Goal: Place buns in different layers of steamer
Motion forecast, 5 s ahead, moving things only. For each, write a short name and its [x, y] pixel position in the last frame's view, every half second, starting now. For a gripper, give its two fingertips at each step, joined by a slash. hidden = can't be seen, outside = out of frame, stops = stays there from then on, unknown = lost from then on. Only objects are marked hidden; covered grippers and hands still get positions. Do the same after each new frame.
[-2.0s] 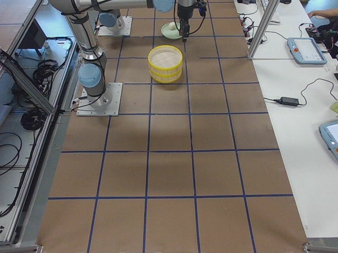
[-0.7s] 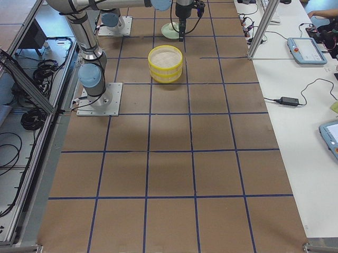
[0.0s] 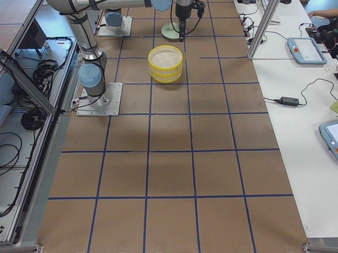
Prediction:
white bun: [172, 27] [172, 27] [172, 27] [172, 27] [172, 27] [173, 26] [177, 21] hidden hidden [182, 15] [181, 16]
robot's left gripper: [177, 4]/[179, 10] [175, 15]/[177, 20] [173, 19]/[176, 25] [172, 21]/[175, 26] [173, 25]/[173, 26] [175, 24]/[175, 25] [180, 17]/[180, 17] [181, 14]/[181, 14] stops
robot's right gripper: [181, 31]/[181, 41] [181, 30]/[181, 41] [181, 31]/[181, 41] [181, 31]/[181, 41] [181, 31]/[181, 41] [181, 30]/[181, 41] [181, 31]/[181, 41] [181, 31]/[181, 41] [177, 36]/[178, 47] [172, 59]/[173, 69] [170, 67]/[171, 76]

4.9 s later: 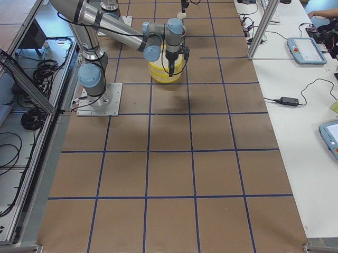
yellow steamer top layer: [165, 60] [167, 60] [169, 59] [173, 65] [175, 73] [175, 82] [175, 76] [175, 69] [175, 63] [173, 60] [171, 57]
robot's left gripper: [182, 13]/[182, 13] [182, 14]/[182, 14] [182, 14]/[182, 14] [182, 17]/[182, 17] [180, 24]/[180, 24] [178, 36]/[178, 36] [175, 50]/[176, 51] [174, 48]/[177, 52] [185, 30]/[189, 36] [186, 18]/[189, 24] [181, 20]/[184, 25]
robot's right gripper: [170, 67]/[171, 76] [169, 69]/[170, 74] [169, 70]/[169, 71] [175, 73]/[175, 74] [177, 90]/[177, 91] [176, 94]/[176, 95] [176, 94]/[176, 95] [175, 92]/[175, 93] [178, 76]/[178, 77] [177, 67]/[177, 68] [174, 67]/[174, 68]

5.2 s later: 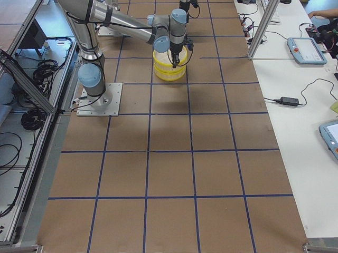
brown bun: hidden hidden hidden hidden hidden hidden hidden hidden [172, 41] [168, 48] [167, 51]
robot's left gripper: [180, 22]/[184, 27] [179, 25]/[183, 31] [179, 26]/[183, 32] [180, 27]/[183, 32] [180, 29]/[182, 31] [182, 29]/[182, 29] [181, 22]/[182, 23] [181, 25]/[181, 25] [172, 37]/[173, 37] [169, 45]/[173, 48] [173, 38]/[178, 44]
robot's right gripper: [174, 67]/[174, 68] [173, 68]/[174, 69] [173, 69]/[174, 70] [173, 69]/[173, 70] [173, 69]/[174, 71] [181, 55]/[183, 64] [180, 36]/[182, 46] [182, 34]/[183, 43] stops

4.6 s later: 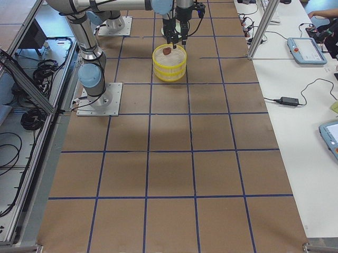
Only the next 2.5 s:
robot's left gripper: [169, 44]/[174, 48] [176, 34]/[180, 40] [185, 14]/[185, 19] outside outside outside

